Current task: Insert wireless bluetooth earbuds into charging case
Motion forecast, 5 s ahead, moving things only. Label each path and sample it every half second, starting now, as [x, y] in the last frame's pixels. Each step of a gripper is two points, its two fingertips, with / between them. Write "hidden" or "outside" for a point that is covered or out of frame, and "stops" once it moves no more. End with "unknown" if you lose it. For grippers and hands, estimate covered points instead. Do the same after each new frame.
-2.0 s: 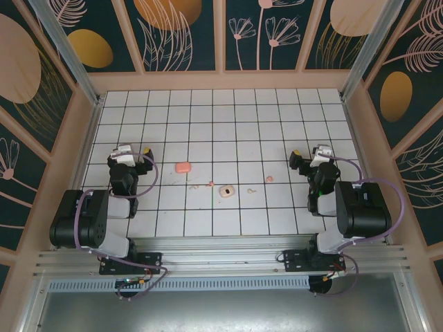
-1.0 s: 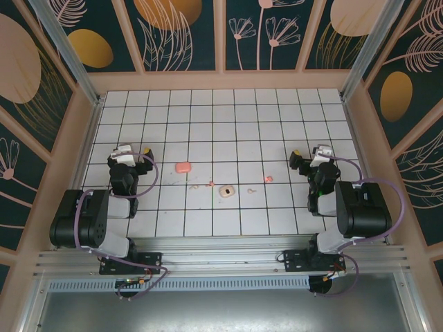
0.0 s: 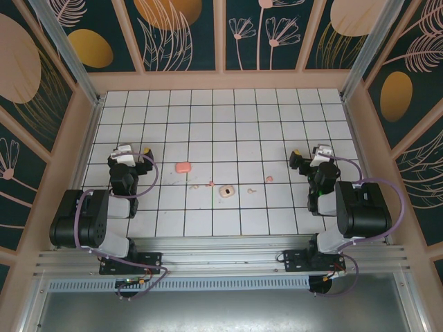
beige earbud charging case: [227, 191] [227, 191] [227, 191] [227, 191] [227, 191] [227, 191] [227, 191] hidden [223, 147] [218, 148] [215, 150]
robot's left gripper: [120, 151]/[144, 147] [123, 125]/[141, 123] [156, 154]/[170, 152] [157, 162]/[171, 159] [157, 163]/[170, 160] [157, 163]/[170, 160] [158, 163]/[171, 160] [178, 151]/[187, 153] [203, 150]/[212, 159] [207, 146]/[217, 156] [209, 146]/[217, 154]
robot's right gripper: [297, 151]/[320, 152] [288, 120]/[312, 120] [233, 166]/[249, 162] [220, 190]/[235, 183] [219, 195]/[234, 187] [217, 194]/[231, 188] [219, 193]/[230, 188] [224, 160]/[233, 160] [223, 141]/[230, 144] [215, 145]/[220, 147] [212, 146]/[217, 148]

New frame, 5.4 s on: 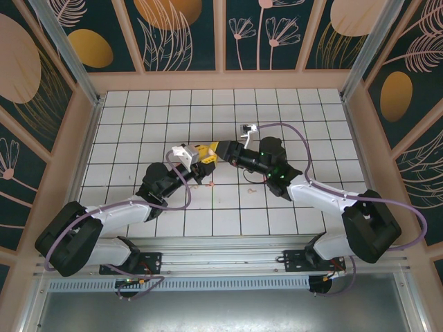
beige earbud charging case: [213, 151] [213, 151] [219, 155] [228, 165] [231, 166] [232, 167] [234, 165] [232, 175] [228, 178] stops
robot's left gripper: [211, 147]/[217, 153] [213, 146]/[217, 150] [219, 153]/[221, 157] [228, 162]/[229, 167] [230, 164]/[230, 169] [231, 166]/[231, 171] [227, 154]/[232, 168] [223, 163]/[226, 178] [225, 168]/[227, 181] [227, 173]/[227, 181] [227, 172]/[228, 181]
robot's right gripper: [212, 147]/[216, 149] [212, 146]/[217, 148] [237, 142]/[247, 133] [239, 172]/[242, 154] [236, 177]/[235, 162] [235, 173]/[235, 168] [241, 167]/[242, 163] [237, 178]/[237, 173] [233, 180]/[233, 176] stops

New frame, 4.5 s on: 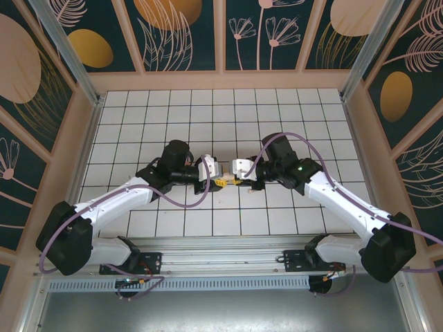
beige earbud charging case: [227, 177] [227, 177] [228, 175] [229, 173] [230, 174] [230, 175] [230, 174] [230, 173] [230, 171] [226, 170] [218, 168]
robot's left gripper: [227, 173]/[227, 181] [227, 172]/[228, 181] [227, 173]/[228, 178] [228, 174]/[229, 179] [231, 178]/[231, 182] [231, 175]/[231, 180] [231, 175]/[231, 179] [230, 175]/[231, 179] [231, 174]/[231, 178] [226, 174]/[227, 177] [213, 169]/[214, 173]
robot's right gripper: [231, 179]/[231, 175] [232, 179]/[232, 174] [234, 179]/[233, 170] [236, 168]/[237, 160] [242, 175]/[243, 158] [239, 177]/[239, 160] [234, 178]/[234, 162] [233, 167]/[234, 152] [233, 165]/[235, 149] [243, 169]/[247, 155] [252, 187]/[254, 174]

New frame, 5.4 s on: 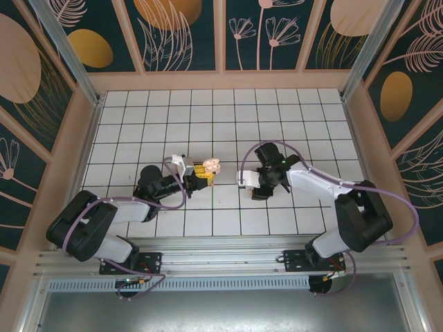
beige earbud charging case: [211, 167] [211, 167] [211, 167] [214, 168] [221, 168] [227, 166] stops
beige wireless earbud: [251, 191] hidden hidden hidden [251, 158] [244, 160] [238, 161] [236, 160] stops
robot's left gripper: [213, 169]/[214, 172] [212, 170]/[213, 173] [212, 171]/[214, 174] [213, 170]/[214, 174] [221, 171]/[222, 174] [229, 169]/[230, 172] stops
robot's right gripper: [251, 195]/[250, 183] [251, 197]/[250, 187] [250, 196]/[249, 190] [248, 191]/[248, 188] [249, 161]/[250, 158] [247, 161]/[248, 159] [238, 163]/[239, 160] [237, 163]/[237, 160] [236, 163]/[236, 160] [235, 164]/[236, 161] [235, 168]/[236, 160]

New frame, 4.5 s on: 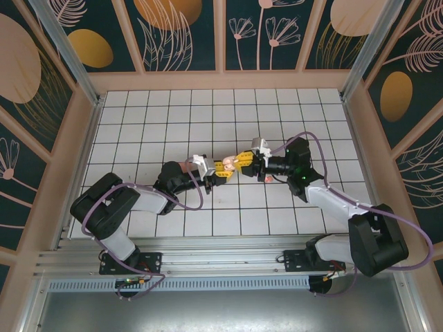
robot's right gripper: [235, 164]/[236, 161] [235, 168]/[236, 160] [237, 168]/[238, 160] [234, 166]/[236, 158] [232, 168]/[234, 161] [231, 169]/[232, 162] [230, 170]/[232, 163] [231, 173]/[232, 166] [231, 173]/[232, 168] [234, 170]/[234, 167] [243, 167]/[244, 164]

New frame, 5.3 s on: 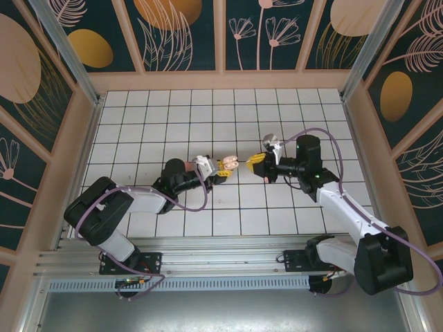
beige earbud charging case: [230, 163] [226, 164] [222, 164] [220, 165] [219, 165] [218, 165] [218, 165] [218, 165] [220, 164] [223, 164] [227, 163]
beige wireless earbud: [248, 163] [250, 173] [253, 184] [254, 188] [254, 188] [254, 188] [254, 188] [254, 188] [254, 188] hidden hidden
robot's left gripper: [230, 165]/[231, 169] [223, 166]/[225, 169] [220, 167]/[222, 170] [219, 167]/[221, 171] [219, 167]/[221, 171] [218, 168]/[220, 171] [218, 167]/[220, 171] [218, 168]/[220, 171] [218, 168]/[220, 171] [219, 168]/[221, 171] [226, 166]/[228, 169]
robot's right gripper: [248, 164]/[248, 162] [253, 172]/[255, 172] [248, 184]/[250, 184] [250, 188]/[254, 189] [250, 174]/[258, 173] [251, 183]/[259, 179] [246, 189]/[254, 184] [249, 188]/[255, 185] [251, 187]/[255, 185] [248, 173]/[252, 172] [242, 150]/[245, 148]

